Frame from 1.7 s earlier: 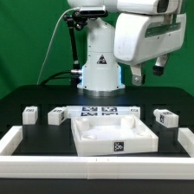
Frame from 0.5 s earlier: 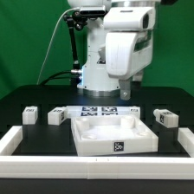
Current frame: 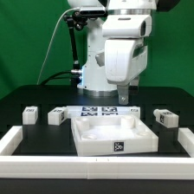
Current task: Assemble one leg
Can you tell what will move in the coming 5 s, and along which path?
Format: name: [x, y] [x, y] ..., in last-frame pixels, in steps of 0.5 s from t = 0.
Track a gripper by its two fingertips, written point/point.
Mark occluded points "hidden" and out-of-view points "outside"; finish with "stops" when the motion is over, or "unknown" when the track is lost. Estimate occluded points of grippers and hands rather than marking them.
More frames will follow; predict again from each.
gripper: [125, 102]/[132, 95] [125, 110]/[120, 102] [120, 111]/[116, 103] [107, 123]/[103, 113] [105, 127]/[102, 116] [105, 127]/[102, 116] [104, 126]/[102, 116] [104, 120]/[101, 111] [103, 118]/[101, 109] [103, 118]/[101, 108] [103, 125]/[99, 114]

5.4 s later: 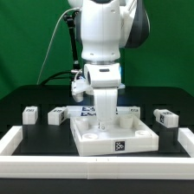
white square tabletop: [113, 135] [113, 135] [122, 138] [130, 141] [144, 144] [149, 146] [150, 147] stops
gripper: [102, 129]/[99, 118] [101, 125]/[100, 121] [100, 124]/[100, 122] [113, 126]/[112, 125] [133, 130]/[132, 129] [139, 133]/[138, 132] [138, 136]/[135, 130] [139, 139]/[134, 127] [142, 124]/[139, 114] [148, 116]/[148, 107] [146, 114]/[165, 108]

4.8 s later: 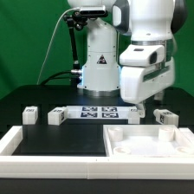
white table leg with markers: [166, 118] [166, 118] [166, 118] [166, 118] [166, 118] [167, 118] [167, 118] [167, 109] [168, 97] [165, 96] [161, 97]
gripper: [145, 115]/[158, 108] [153, 112]/[178, 108] [153, 109]/[177, 105] [156, 106]/[180, 102] [156, 118]/[180, 113] [160, 121]/[178, 117] [164, 120]/[174, 118] [163, 105]/[174, 103] [162, 95]/[173, 93] [161, 105]/[173, 103] [151, 96]/[163, 95]

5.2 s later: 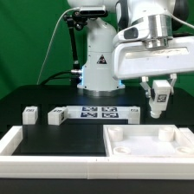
white square tabletop: [150, 147] [150, 147] [150, 147] [150, 147] [150, 147] [150, 147] [150, 147] [148, 146] [145, 146] stops
white table leg with markers: [159, 98] [167, 97] [175, 98] [182, 103] [186, 110] [188, 120] [189, 127] [185, 129] [181, 130] stops
gripper: [154, 97]/[167, 95] [162, 98]/[175, 97] [174, 96]/[187, 94] [179, 103]/[192, 100] [188, 112]/outside [188, 123]/outside [182, 127]/outside [178, 130]/[192, 128] [175, 129]/[189, 127] [166, 131]/outside [166, 126]/outside

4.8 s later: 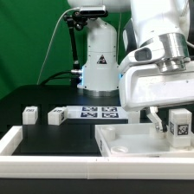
white square tabletop: [145, 145] [145, 145] [145, 145] [145, 145] [144, 145] [144, 145] [144, 145] [144, 145] [144, 145] [143, 145] [149, 145]
gripper: [166, 131]/outside [166, 123]/outside [174, 130]/outside [180, 129]/outside [190, 127]/[191, 126] [191, 126]/[191, 126] [178, 127]/outside [163, 126]/outside [162, 129]/[187, 123] [168, 127]/[182, 124] [175, 127]/[192, 127]

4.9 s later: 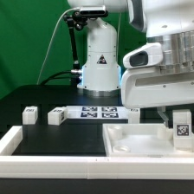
gripper: [175, 127]/[191, 127] [180, 127]/[191, 129] [185, 126]/[192, 131] [174, 125]/outside [168, 130]/outside [178, 130]/[192, 128] [177, 128]/[192, 128] [181, 128]/[192, 131] [188, 128]/[192, 133] [180, 126]/outside [169, 132]/outside

